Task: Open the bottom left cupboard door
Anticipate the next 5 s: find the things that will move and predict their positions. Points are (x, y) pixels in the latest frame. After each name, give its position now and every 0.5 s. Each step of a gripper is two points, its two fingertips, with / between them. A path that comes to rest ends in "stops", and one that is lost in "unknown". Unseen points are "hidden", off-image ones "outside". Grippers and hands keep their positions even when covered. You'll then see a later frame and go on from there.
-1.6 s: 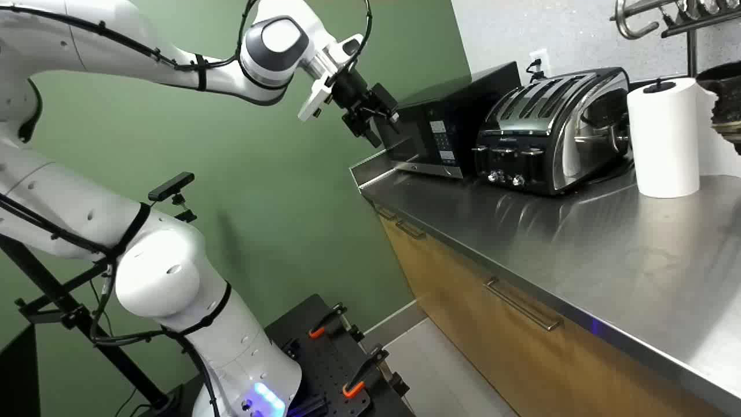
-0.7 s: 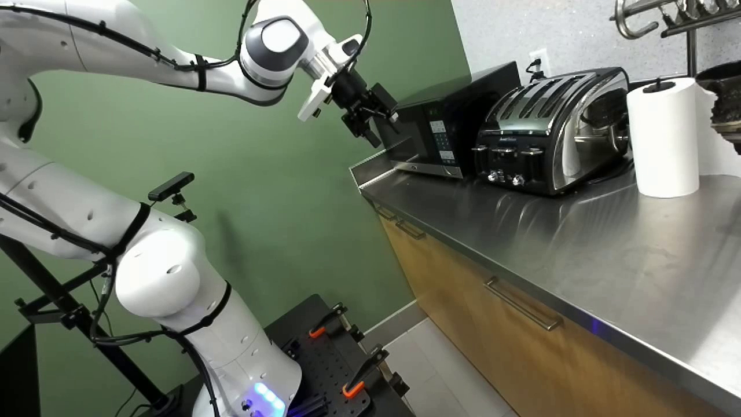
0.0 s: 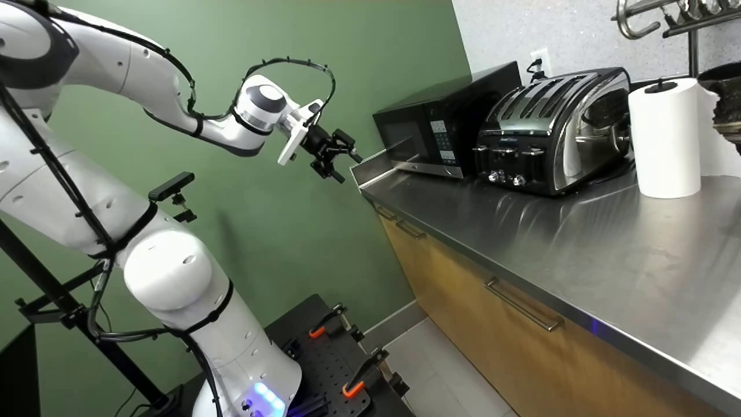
gripper: (360, 162)/(344, 180) (354, 178)/(338, 197) (354, 179)/(339, 199) (348, 203)/(339, 225) (358, 220)/(350, 241) (362, 214)/(356, 237) (369, 217)/(369, 238) (368, 219)/(370, 239) (376, 217)/(379, 237) (381, 211)/(389, 230) (381, 212)/(391, 230)

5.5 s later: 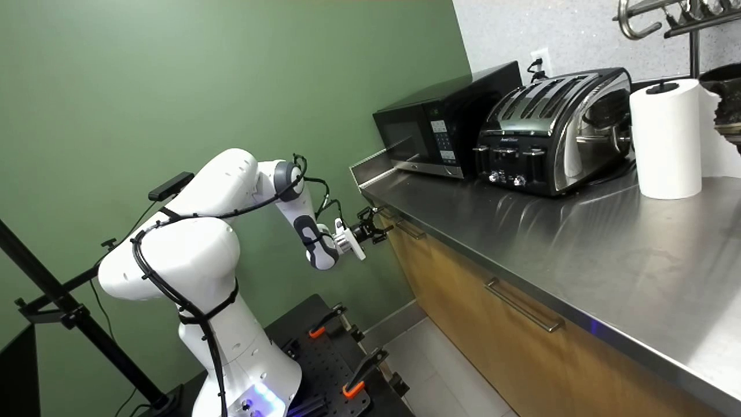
wooden cupboard door: (408, 264) (408, 264) (408, 264) (408, 264) (407, 264) (403, 266) (390, 268) (368, 266) stops
gripper: (384, 208)/(393, 226) (389, 212)/(393, 220) (390, 215)/(391, 217) (389, 216)/(390, 218) (388, 216)/(389, 218) (383, 218)/(384, 221) (359, 226)/(360, 228) (325, 229)/(327, 240) (320, 229)/(320, 248) (312, 219)/(308, 238) (317, 205)/(313, 226)

